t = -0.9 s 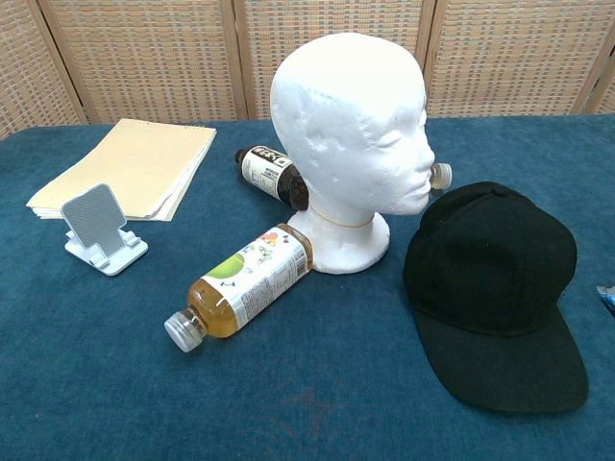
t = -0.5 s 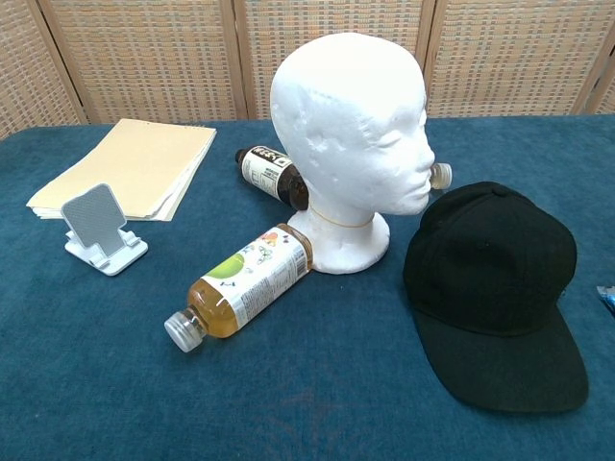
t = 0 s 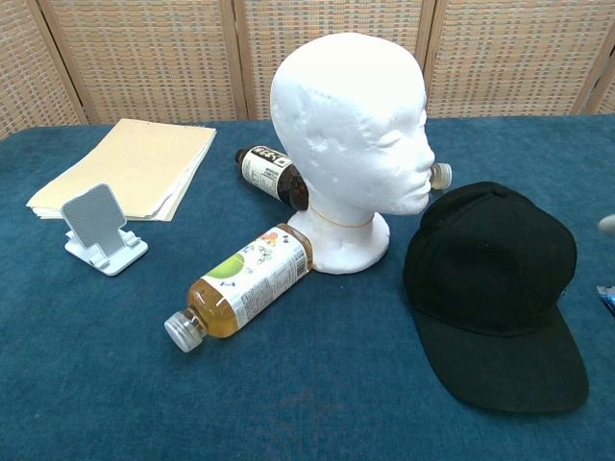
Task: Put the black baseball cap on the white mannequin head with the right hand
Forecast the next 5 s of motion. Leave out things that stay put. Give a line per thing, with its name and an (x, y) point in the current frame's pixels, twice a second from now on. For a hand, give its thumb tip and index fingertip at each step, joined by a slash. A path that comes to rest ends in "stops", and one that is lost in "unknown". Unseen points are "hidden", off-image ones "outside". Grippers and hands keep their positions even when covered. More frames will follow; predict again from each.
black baseball cap: (494, 293) (494, 293) (494, 293) (491, 289) (489, 268) (495, 218) (492, 188) (471, 167) (464, 156) (495, 95) (482, 0)
right robot hand: (613, 322)/(600, 225) (598, 459)/(464, 342) (564, 446)/(440, 362) (538, 425)/(429, 356) (529, 386)/(439, 327) (559, 299)/(495, 253) (562, 247)/(513, 200) (526, 212)/(490, 187) (529, 178)/(501, 164) (552, 74)/(534, 46) outside

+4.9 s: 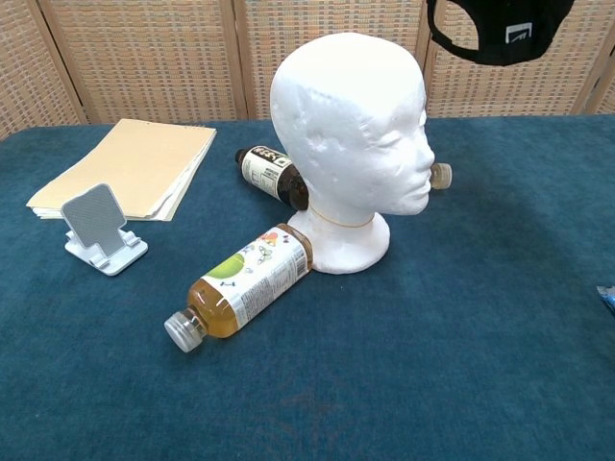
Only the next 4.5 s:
black baseball cap: (500, 0) (413, 0) (338, 0) (337, 11) (344, 39) (355, 68) (371, 74) stops
right robot hand: outside outside outside (397, 0)/(375, 0) (406, 41)/(381, 33) (425, 94)/(396, 82) (447, 99)/(414, 87) (460, 102)/(437, 87) (496, 119)/(386, 6) outside

